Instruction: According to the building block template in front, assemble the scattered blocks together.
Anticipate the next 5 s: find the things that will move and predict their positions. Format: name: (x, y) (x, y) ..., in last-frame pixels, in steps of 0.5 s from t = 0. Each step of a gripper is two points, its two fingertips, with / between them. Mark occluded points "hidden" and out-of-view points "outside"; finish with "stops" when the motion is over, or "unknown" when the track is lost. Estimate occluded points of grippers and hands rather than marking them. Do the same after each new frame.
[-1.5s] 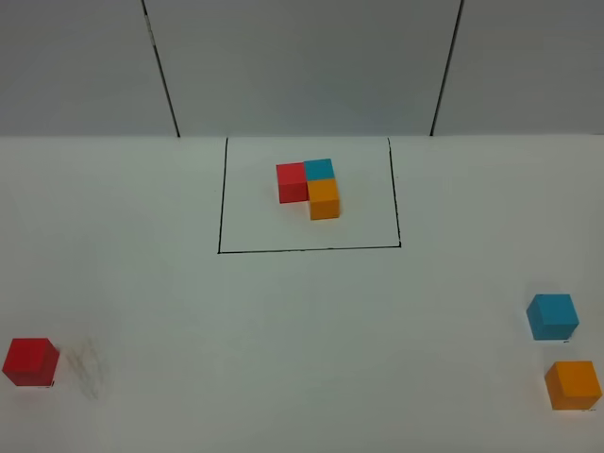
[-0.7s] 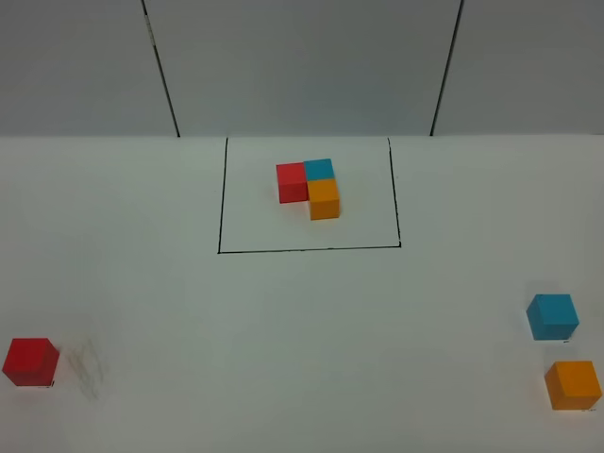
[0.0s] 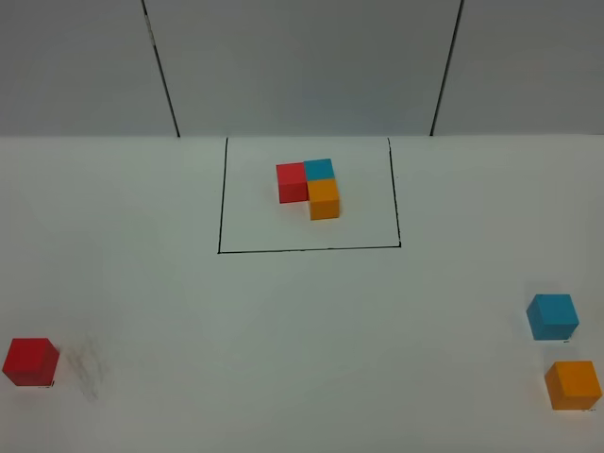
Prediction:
left gripper: outside outside outside outside outside outside (22, 330)/(0, 330) (44, 349)/(0, 349) (51, 355)/(0, 355) (58, 361)/(0, 361) (61, 364)/(0, 364)

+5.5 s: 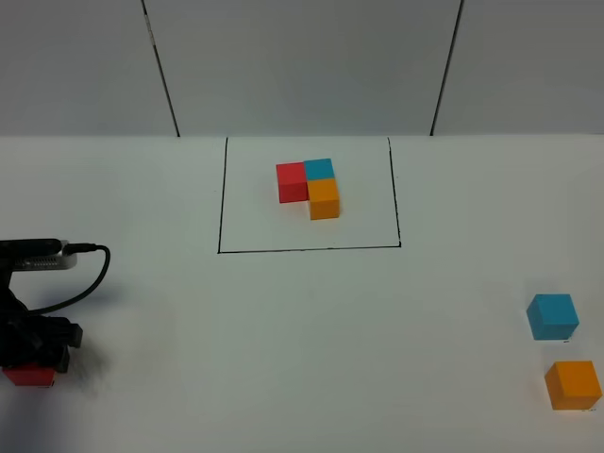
red cube: (31, 362) (31, 362) (31, 362) (34, 351) (53, 302) (72, 252) (125, 236) (207, 269) (250, 292) (277, 293) (279, 286)
left gripper: (62, 371)/(0, 371) (65, 376)/(0, 376) (59, 375)/(2, 375) (54, 365)/(10, 363) (64, 323)/(39, 310) (74, 280)/(69, 257) (116, 274)/(127, 243) (191, 313)/(209, 281) (236, 332)/(252, 300) (263, 333)/(279, 301) (269, 321)/(281, 291)

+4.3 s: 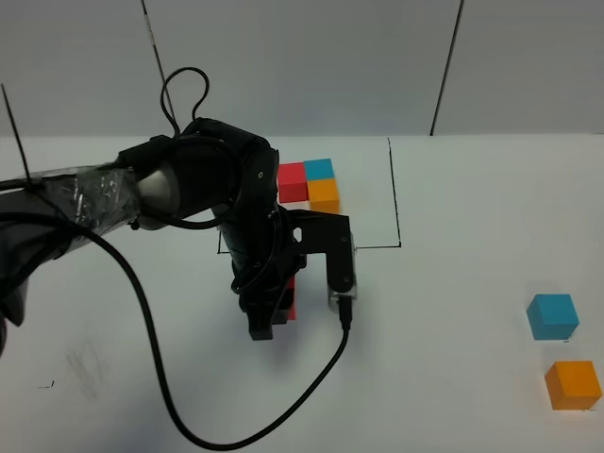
red cube: (277, 295) (278, 288) (280, 281) (280, 283) (277, 287) stops
left gripper: (261, 337)/(278, 305) (267, 325)/(280, 294) (272, 314)/(282, 284) (276, 311)/(282, 282) (273, 316)/(279, 286) (269, 316)/(277, 285) (278, 303)/(282, 270) (288, 289)/(289, 253) (298, 275)/(295, 237) outside outside

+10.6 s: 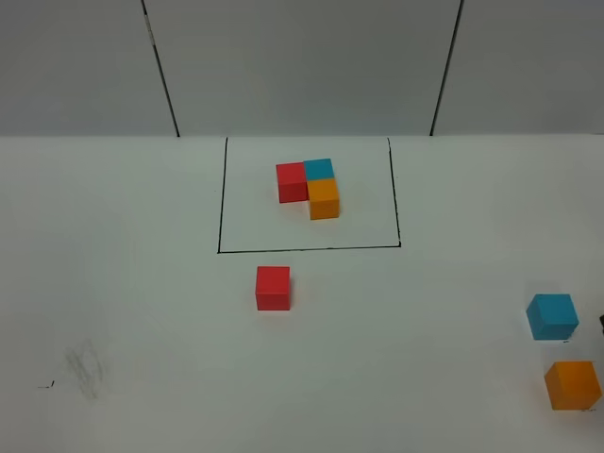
blue cube: (552, 317) (552, 317) (552, 317) (552, 317) (552, 317) (552, 317) (552, 317) (549, 317) (549, 317) (545, 316) (492, 279)
right gripper: outside outside (530, 292)/(602, 288) (527, 297)/(602, 293) (522, 306)/(601, 302) (515, 317)/(592, 313) (508, 329)/(582, 327) (526, 329)/(574, 323) (527, 329)/(574, 323) (523, 329)/(569, 320) (475, 294)/(507, 276)

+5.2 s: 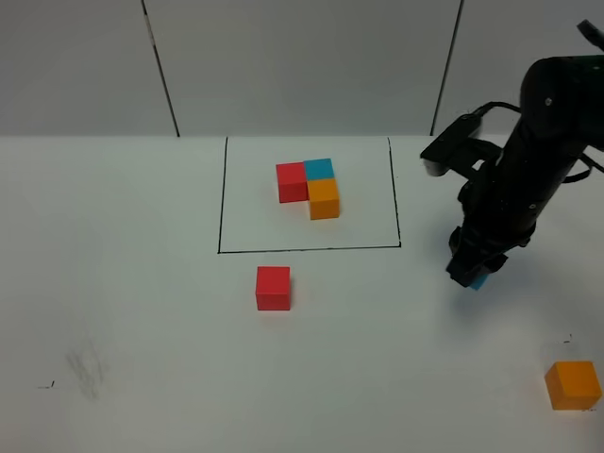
blue cube: (475, 267) (401, 253) (394, 264) (367, 261) (340, 257) (327, 260) (327, 270) (325, 282) (322, 292) (318, 296) (317, 291)
right gripper: (460, 282)/(487, 262) (419, 299)/(400, 267) (423, 310)/(394, 282) (388, 301)/(366, 272) (353, 292)/(338, 263) (333, 293)/(324, 263) (329, 303)/(326, 273) (326, 314)/(326, 283) (321, 322)/(323, 291) (316, 327)/(319, 295) (314, 323)/(318, 292)

